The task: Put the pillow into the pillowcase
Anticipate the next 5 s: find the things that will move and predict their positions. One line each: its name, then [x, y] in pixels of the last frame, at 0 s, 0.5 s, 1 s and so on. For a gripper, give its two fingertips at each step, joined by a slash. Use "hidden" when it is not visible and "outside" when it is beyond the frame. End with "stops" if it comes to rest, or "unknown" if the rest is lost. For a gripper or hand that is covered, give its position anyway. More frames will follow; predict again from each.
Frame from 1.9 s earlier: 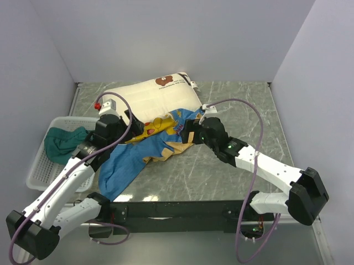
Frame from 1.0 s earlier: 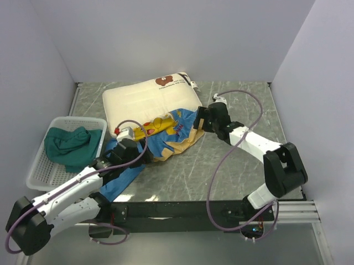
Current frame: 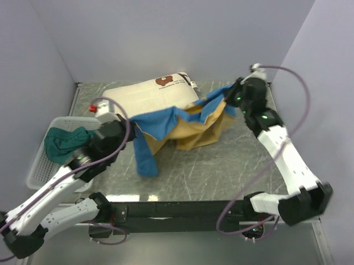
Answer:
cream pillow with bear print: [152, 103] [152, 103] [152, 103] [152, 103] [152, 103] [152, 103] [152, 103] [163, 98] [190, 101] [208, 102] [227, 77]
yellow and blue pillowcase: [180, 126] [191, 110] [187, 140] [172, 146] [172, 147] [172, 147] [172, 147] [175, 148] [177, 149] [178, 150] [172, 141]
robot's left gripper: [134, 123]/[134, 123] [103, 105]/[103, 105] [122, 101]/[122, 101] [106, 116]/[111, 111] [117, 117]/[129, 109] [150, 145]/[155, 143] [152, 152]/[152, 152] [149, 156]/[149, 156] [149, 161]/[149, 161] [147, 152]/[150, 151] [143, 127]/[144, 126]
robot's right gripper: [224, 92]/[224, 92] [274, 82]/[274, 82] [222, 85]/[225, 86] [208, 99]/[222, 102] [200, 98]/[216, 100] [184, 92]/[198, 93] [185, 96]/[187, 96] [195, 88]/[195, 88] [235, 79]/[235, 79] [243, 97]/[243, 97] [254, 68]/[254, 68]

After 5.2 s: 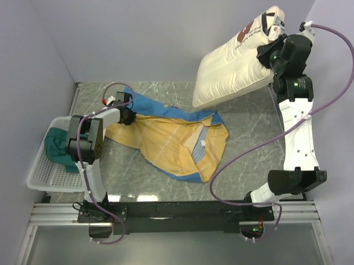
cream pillow with bear print: [237, 65] [237, 74] [250, 78] [255, 96] [247, 109] [234, 119] [220, 127] [222, 126] [228, 122] [223, 121] [220, 117]
yellow and blue pillowcase: [169, 137] [163, 135] [160, 134] [158, 134] [158, 134] [155, 133] [145, 130] [145, 131] [146, 132] [144, 131] [144, 131]
robot's left gripper: [133, 121]/[134, 120] [125, 125]/[132, 117] [156, 121]/[168, 118] [174, 134]/[184, 133] [180, 137]/[183, 137] [181, 133]/[181, 133] [170, 122]/[170, 122] [167, 124]/[167, 124] [167, 129]/[167, 129] [172, 121]/[172, 121] [169, 122]/[169, 122]
robot's right gripper: [260, 48]/[260, 48] [259, 56]/[259, 56] [291, 61]/[291, 61] [284, 85]/[284, 85] [279, 92]/[279, 92] [257, 110]/[257, 110] [248, 114]/[248, 114] [258, 109]/[258, 109] [265, 104]/[265, 104] [253, 109]/[253, 109] [249, 101]/[249, 101]

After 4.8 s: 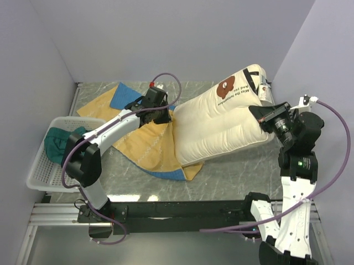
cream pillow with bear print: [221, 119] [217, 114] [214, 125] [210, 136] [207, 145] [207, 145] [207, 145] [209, 156] [207, 157] [208, 153] [209, 151]
yellow and blue pillowcase: [144, 131] [144, 130] [140, 130] [135, 130] [132, 130] [132, 130] [132, 130] [132, 134] [132, 134] [133, 128] [134, 124]
robot's left gripper: [171, 121]/[171, 121] [166, 119]/[166, 119] [157, 120]/[157, 120] [158, 122]/[158, 122] [158, 124]/[159, 124] [159, 119]/[159, 119] [158, 117]/[158, 117] [157, 119]/[157, 119] [165, 123]/[165, 123] [167, 125]/[168, 124] [152, 142]/[165, 140]
robot's right gripper: [251, 106]/[251, 106] [248, 102]/[248, 102] [249, 131]/[249, 131] [243, 141]/[255, 153] [198, 109]/[213, 109] [170, 118]/[182, 111] [177, 118]/[177, 118] [177, 128]/[177, 128] [174, 130]/[174, 130] [183, 114]/[183, 114] [188, 110]/[188, 110]

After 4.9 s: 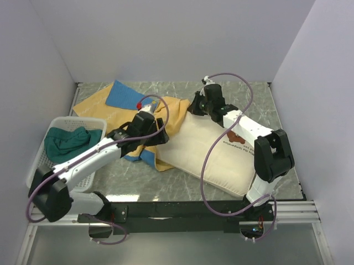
cream pillow with bear print: [209, 151] [209, 151] [209, 151] [202, 150] [198, 144] [196, 152] [196, 152] [196, 152] [196, 152] [196, 150] [194, 142]
yellow and blue pillowcase: [134, 124] [134, 124] [135, 124] [135, 122] [132, 119] [136, 125] [136, 125] [136, 125] [136, 125] [136, 125] [141, 125]
robot's left gripper: [156, 140]/[168, 138] [147, 163]/[160, 161] [154, 163]/[161, 161] [161, 161]/[161, 161] [167, 158]/[167, 158] [154, 159]/[164, 156] [164, 118]/[180, 118] [171, 111]/[184, 115] [174, 111]/[179, 112] [179, 111]/[179, 111] [196, 109]/[196, 109]
robot's right gripper: [188, 109]/[188, 109] [185, 111]/[201, 108] [176, 157]/[190, 147] [174, 147]/[174, 147] [171, 127]/[171, 127] [167, 141]/[179, 139] [219, 128]/[235, 135] [224, 142]/[238, 151] [231, 146]/[244, 158] [228, 152]/[230, 154] [224, 137]/[224, 137]

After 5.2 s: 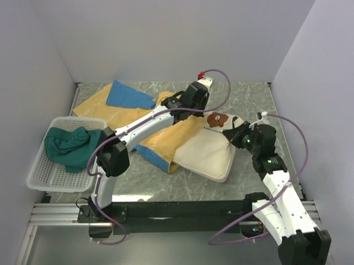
cream pillow with bear print: [194, 140] [194, 134] [187, 141] [188, 141] [187, 141] [187, 141] [187, 141] [187, 141] [185, 141] [181, 142] [196, 126]
yellow and blue pillowcase: [143, 125] [151, 123] [148, 125] [148, 124] [148, 123] [148, 123] [148, 123] [148, 123] [149, 123] [155, 131] [178, 129]
robot's left gripper: [202, 110]/[202, 110] [210, 108]/[210, 108] [184, 131]/[200, 135] [152, 157]/[169, 155] [157, 168]/[171, 166] [181, 169]/[181, 169] [168, 168]/[183, 170] [149, 171]/[163, 173] [159, 163]/[159, 163] [201, 172]/[201, 172] [213, 152]/[213, 152]
robot's right gripper: [223, 131]/[223, 131] [225, 127]/[225, 127] [217, 137]/[226, 145] [215, 150]/[227, 157] [210, 159]/[220, 166] [207, 161]/[207, 161] [208, 159]/[208, 159] [208, 159]/[208, 159] [207, 160]/[208, 160] [204, 160]/[204, 160] [218, 131]/[218, 131]

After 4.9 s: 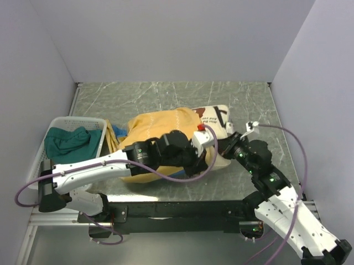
cream pillow with bear print: [178, 141] [247, 84] [231, 86] [183, 119] [169, 151] [175, 154] [175, 154] [173, 148] [174, 136] [173, 124] [178, 129]
yellow and blue pillowcase: [160, 144] [226, 87] [211, 86] [165, 119] [153, 145] [153, 145] [153, 145] [154, 140] [163, 131] [164, 120] [171, 127]
robot's left gripper: [209, 168]/[209, 168] [235, 102]/[235, 102] [180, 88]/[180, 88] [175, 129]/[178, 130] [159, 120]/[173, 122] [184, 128]/[198, 135] [185, 126]/[195, 131] [187, 125]/[187, 125] [210, 118]/[210, 118] [220, 107]/[220, 107] [232, 107]/[232, 107]
robot's right gripper: [212, 140]/[212, 141] [258, 72]/[259, 72] [219, 87]/[220, 88] [189, 120]/[190, 120] [195, 166]/[195, 166] [199, 166]/[213, 170] [212, 148]/[224, 158] [206, 149]/[209, 152] [205, 135]/[205, 136] [203, 125]/[204, 125] [205, 115]/[205, 115]

